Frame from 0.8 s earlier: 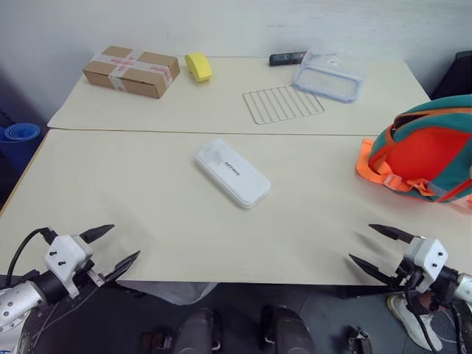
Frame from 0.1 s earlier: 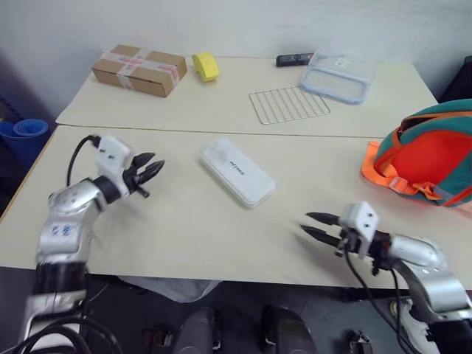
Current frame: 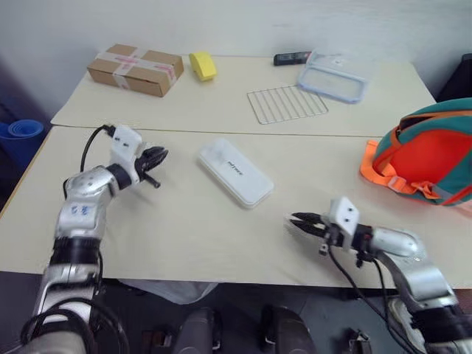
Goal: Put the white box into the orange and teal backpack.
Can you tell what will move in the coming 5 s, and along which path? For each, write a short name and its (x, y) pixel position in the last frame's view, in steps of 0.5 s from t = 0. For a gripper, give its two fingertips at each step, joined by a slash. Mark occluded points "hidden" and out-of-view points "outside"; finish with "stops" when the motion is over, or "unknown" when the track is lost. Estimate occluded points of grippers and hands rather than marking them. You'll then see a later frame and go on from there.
white plastic box: (235, 173) (247, 175) (257, 177) (266, 179) (273, 185) (271, 214) (271, 214) (267, 213) (262, 213) (258, 211) (256, 217)
orange and teal backpack: (432, 151) (432, 151) (432, 151) (432, 151) (432, 151) (432, 151) (432, 151) (432, 151) (432, 151) (432, 151) (428, 141)
left gripper: (164, 148)/(168, 150) (199, 151)/(201, 153) (218, 154)/(219, 156) (226, 157)/(227, 159) (231, 166)/(232, 168) (223, 201)/(223, 203) (197, 214)/(199, 215) (212, 213)/(215, 212) (226, 212)/(230, 210) (237, 211)/(241, 209) (230, 218)/(236, 217)
right gripper: (291, 215)/(289, 220) (271, 214)/(271, 217) (277, 207)/(277, 209) (299, 197)/(299, 199) (317, 191)/(317, 193) (318, 210)/(318, 212) (336, 221)/(336, 223) (354, 223)/(347, 229) (371, 226)/(359, 235) (414, 235)/(390, 246) (425, 189)/(401, 197)

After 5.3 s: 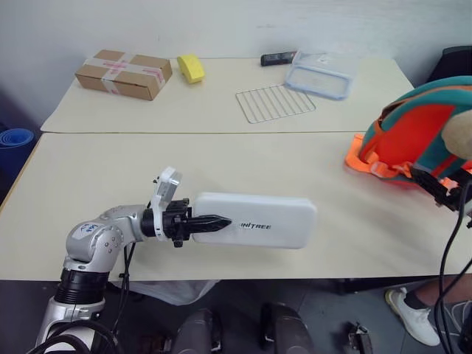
white plastic box: (254, 221) (238, 208) (201, 188) (192, 164) (269, 170) hidden hidden hidden hidden hidden hidden
orange and teal backpack: (425, 134) (401, 141) (344, 164) (328, 194) (336, 192) (338, 189) (338, 188) (339, 183) (336, 184) stops
beige plush zipper charm: (463, 134) (388, 134) (300, 124) (294, 173) (290, 163) (303, 164) (314, 182) (334, 183) (297, 190) (261, 197) (228, 208)
left gripper: (226, 223)/(232, 221) (214, 212)/(220, 208) (181, 194)/(185, 190) (169, 176)/(173, 172) (246, 184)/(252, 182) (301, 165)/(306, 171) (262, 147)/(258, 184) (319, 153)/(312, 202) (283, 167)/(280, 204) (247, 182)/(248, 206) (210, 201)/(212, 218)
right gripper: (431, 162)/(408, 167) (372, 162)/(350, 166) (313, 193)/(290, 205) (327, 228)/(315, 250) (323, 224)/(310, 245) (319, 219)/(307, 238) (319, 217)/(307, 234) (320, 212)/(308, 229) (324, 210)/(313, 226) (328, 207)/(318, 223) (335, 199)/(324, 214)

